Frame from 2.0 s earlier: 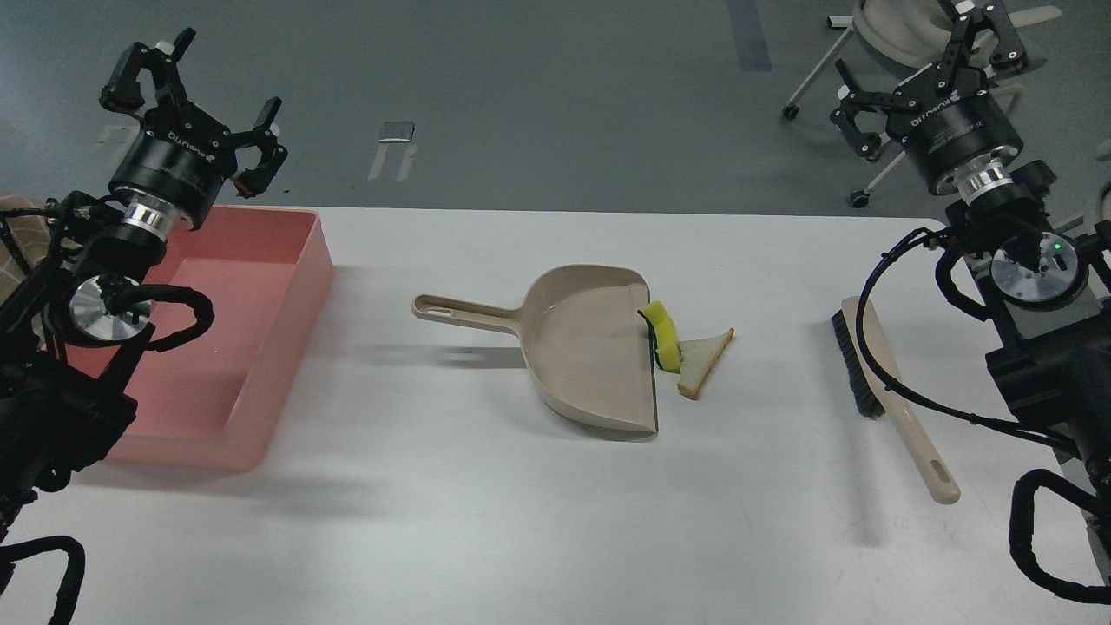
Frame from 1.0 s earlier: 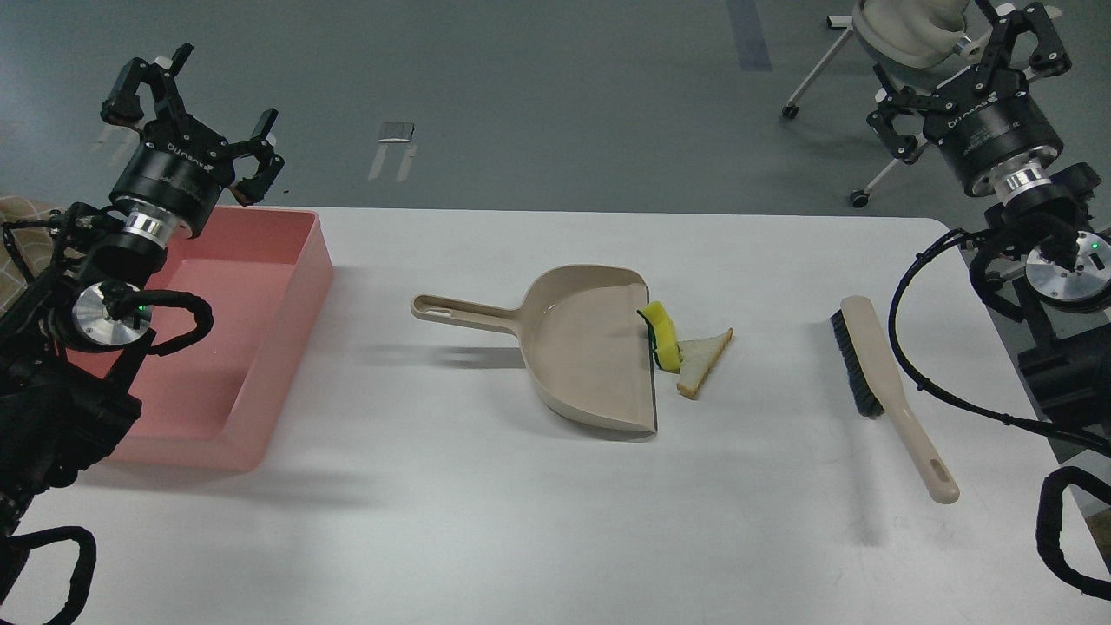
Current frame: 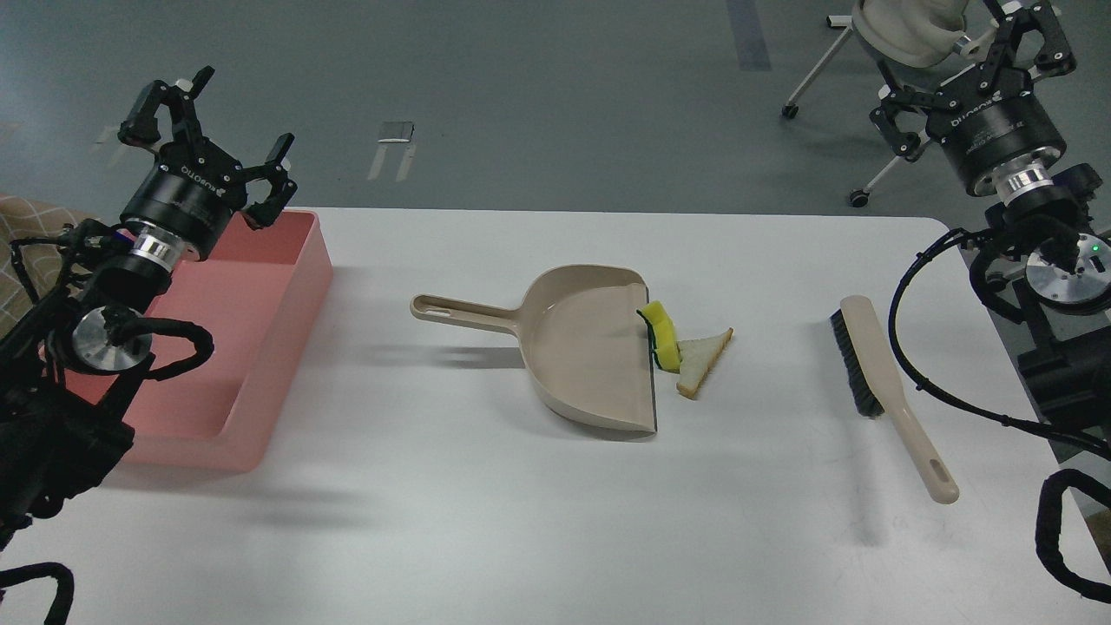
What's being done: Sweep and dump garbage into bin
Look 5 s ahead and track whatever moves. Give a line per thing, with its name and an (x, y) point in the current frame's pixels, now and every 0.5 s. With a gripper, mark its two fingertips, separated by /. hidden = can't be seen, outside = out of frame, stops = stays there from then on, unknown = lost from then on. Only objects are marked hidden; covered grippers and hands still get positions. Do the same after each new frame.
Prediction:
beige dustpan: (573, 344) (573, 344) (573, 344) (573, 344) (573, 344) (573, 344) (574, 343) (576, 341) (587, 317) (594, 311) (580, 319)
yellow-green sponge piece: (661, 337) (661, 337) (661, 337) (661, 337) (661, 337) (661, 337) (661, 337) (661, 337) (705, 312) (825, 280) (856, 273)
triangular bread slice: (701, 361) (701, 361) (701, 361) (701, 361) (701, 361) (701, 361) (701, 361) (701, 361) (716, 348) stops
robot's left gripper: (210, 69)/(285, 128) (261, 154)/(321, 219) (380, 272)/(394, 330) (437, 322)/(440, 367) (441, 290)/(445, 333) (456, 285)/(458, 328) (472, 275)/(474, 318) (485, 285)/(486, 313) (487, 290)/(488, 305) (493, 293)/(493, 307) (482, 285)/(480, 297)
robot's right gripper: outside/(890, 59) (983, 3)/(889, 66) (1000, 18)/(905, 81) (1004, 18)/(909, 81) (1015, 36)/(921, 97) (1012, 39)/(918, 100) (1015, 40)/(920, 101) (1014, 41)/(920, 102) (1016, 41)/(922, 102) (1017, 42)/(923, 103) (1048, 48)/(957, 115)

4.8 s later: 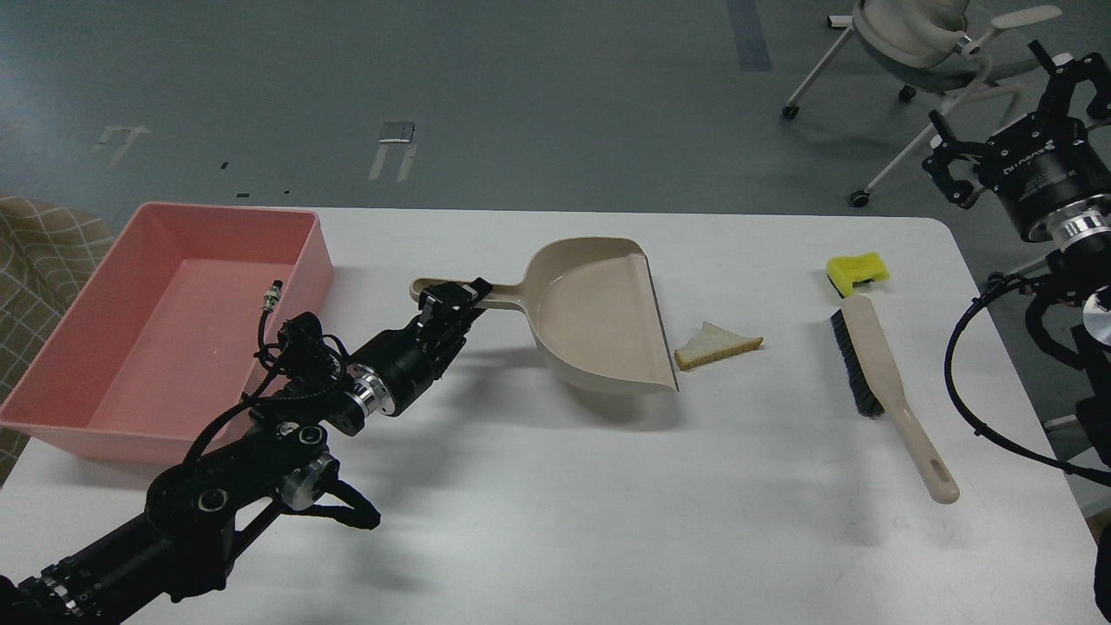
beige dustpan: (581, 312) (578, 332) (572, 340) (566, 341) (563, 342) (562, 342) (560, 342) (558, 342) stops
beige hand brush: (887, 389) (887, 389) (887, 389) (887, 389) (887, 389) (887, 389) (887, 389) (887, 389) (892, 386) (932, 343) (974, 294)
robot's left gripper: (489, 288)/(487, 300) (488, 303)/(485, 313) (486, 302)/(483, 312) (477, 307)/(473, 317) (475, 309)/(471, 318) (473, 311)/(469, 321) (471, 310)/(467, 320) (470, 309)/(466, 319) (469, 309)/(465, 319) (469, 307)/(466, 317) (461, 309)/(457, 319)
robot's right gripper: (1032, 47)/(937, 109) (1065, 88)/(1016, 168) (1008, 180)/(1023, 244) (905, 327)/(962, 359) (900, 377)/(963, 403) (869, 416)/(919, 435) (861, 430)/(899, 443) (867, 430)/(894, 439) (891, 435)/(891, 435) (948, 366)/(948, 366) (972, 332)/(972, 332)

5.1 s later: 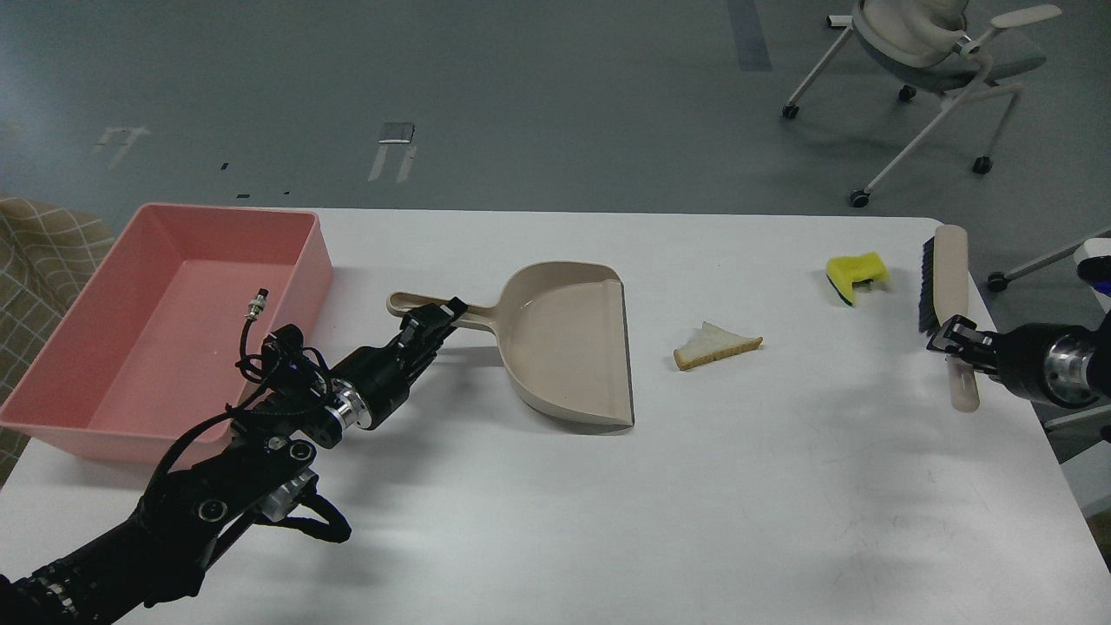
beige dustpan: (550, 340) (548, 336) (545, 330) (544, 328) (545, 328) (545, 328) (544, 324) (535, 304) (479, 258) (366, 223) (254, 250)
beige hand brush: (950, 307) (862, 307) (776, 323) (696, 337) (609, 299) (606, 266) (745, 246) (850, 345) (863, 375) (863, 367) (865, 362)
yellow-green sponge piece: (856, 273) (787, 269) (712, 274) (647, 288) (575, 281) (544, 309) (545, 315) (540, 298) (486, 258) (376, 222) (270, 252)
triangular bread slice: (717, 345) (717, 345) (705, 347) (671, 351) (587, 355) (556, 357) (557, 352) (553, 336) (504, 300) (399, 261) (295, 286)
robot's left gripper: (461, 308)/(457, 319) (458, 304)/(454, 314) (456, 292)/(452, 303) (455, 291)/(452, 302) (454, 292)/(452, 303) (454, 293)/(452, 303) (452, 291)/(449, 302) (443, 276)/(441, 287) (379, 230)/(378, 242) (250, 187)/(253, 203) (119, 215)/(124, 231)
robot's right gripper: (952, 340)/(952, 340) (858, 347)/(858, 347) (776, 367)/(776, 367) (700, 399)/(700, 399) (618, 387)/(618, 387) (604, 308)/(604, 308) (727, 288)/(727, 288) (860, 409)/(860, 409) (856, 427)/(856, 427) (855, 421)/(855, 421) (855, 415)/(855, 415)

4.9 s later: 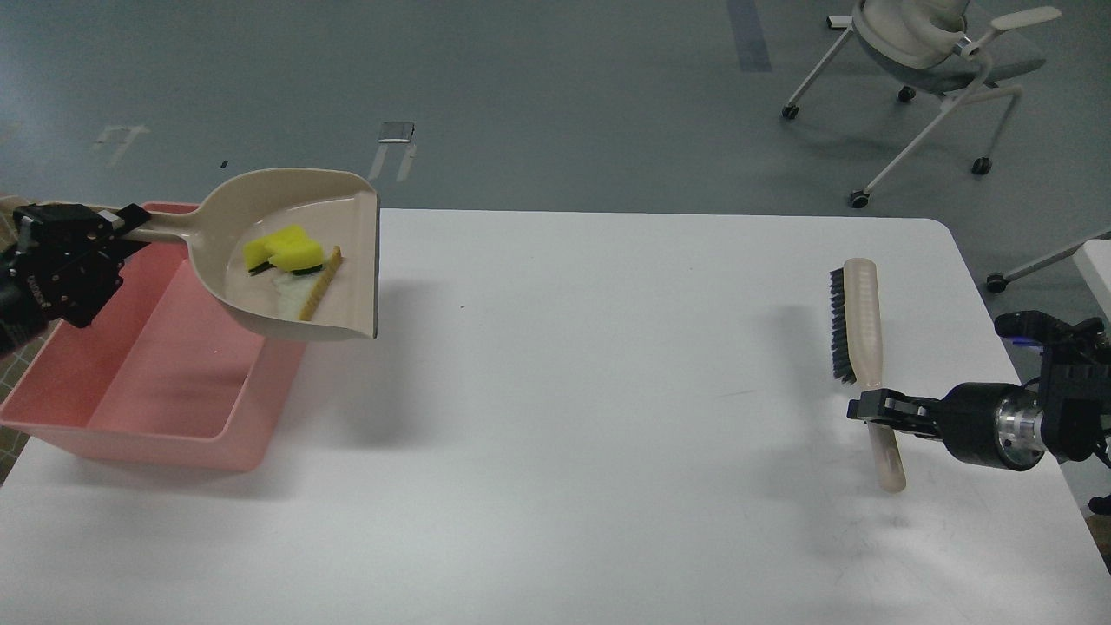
beige dustpan: (267, 250) (193, 251) (132, 252) (85, 262) (54, 231) (45, 205) (97, 127) (327, 190) (489, 247) (550, 307) (570, 332)
beige hand brush: (864, 363) (866, 361) (862, 359) (858, 359) (855, 358) (851, 359) (868, 348) (902, 351) (920, 344) (919, 360) (923, 381)
yellow-green sponge piece: (283, 252) (211, 252) (156, 252) (117, 264) (107, 243) (218, 265) (283, 285) (282, 285) hidden (283, 283) (283, 283)
triangular bread slice: (307, 286) (238, 284) (184, 286) (143, 304) (128, 297) (215, 321) (260, 339) (260, 339) (260, 339) hidden hidden
robot's left gripper: (148, 213)/(152, 229) (15, 205)/(20, 222) outside outside outside outside outside (200, 123)/(202, 139) (364, 191)/(364, 205) (455, 268)/(450, 279) (484, 283)/(480, 295)
robot's right gripper: (855, 416)/(855, 416) (856, 412)/(856, 412) (858, 412)/(858, 412) (848, 411)/(848, 411) (845, 413)/(845, 413) (839, 411)/(839, 411) (855, 400)/(855, 400) (894, 394)/(894, 394) (904, 397)/(904, 397) (899, 412)/(899, 412) (920, 419)/(920, 419)

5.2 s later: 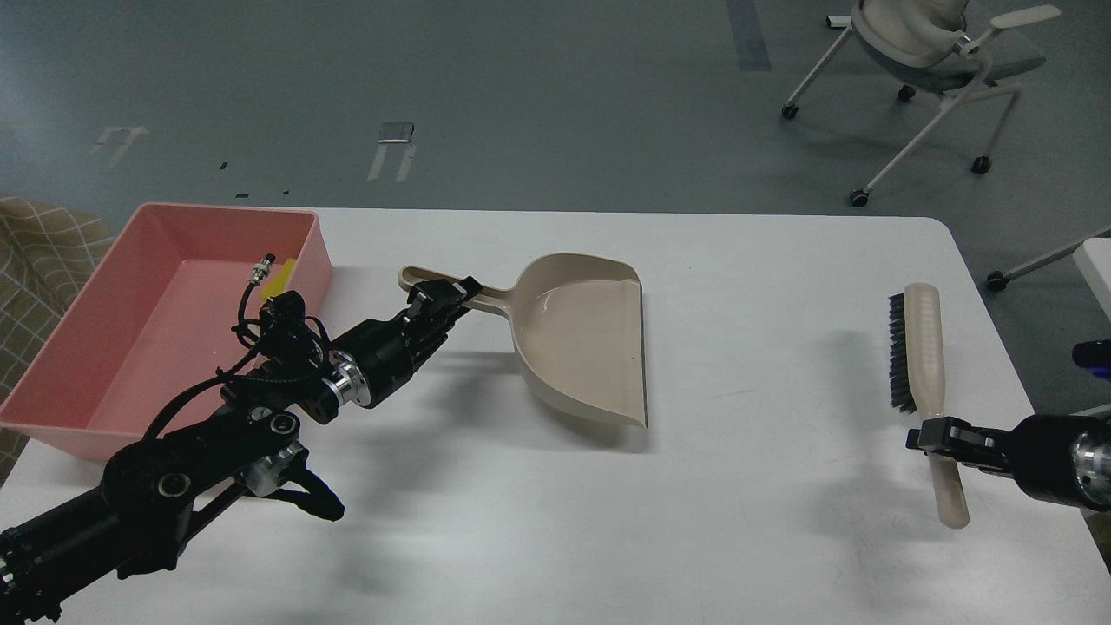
beige dustpan: (566, 332) (554, 347) stops
beige hand brush: (927, 392) (904, 373) (897, 403) (896, 404) (897, 416) stops
robot's left gripper: (476, 284)/(472, 296) (464, 301)/(460, 313) (461, 298)/(455, 316) (461, 294)/(451, 321) (444, 290)/(430, 326) (422, 288)/(405, 329) (397, 289)/(378, 328) (385, 301)/(366, 342) (347, 212)/(332, 257) (219, 15)/(241, 87) (255, 21)/(297, 91)
robot's right gripper: (915, 443)/(915, 443) (898, 427)/(898, 427) (895, 458)/(895, 458) (881, 454)/(903, 459) (873, 445)/(915, 455) (878, 407)/(922, 418) (914, 344)/(977, 364) (956, 267)/(1016, 296) (970, 193)/(1010, 240) (996, 47)/(974, 126) outside/(835, 22)

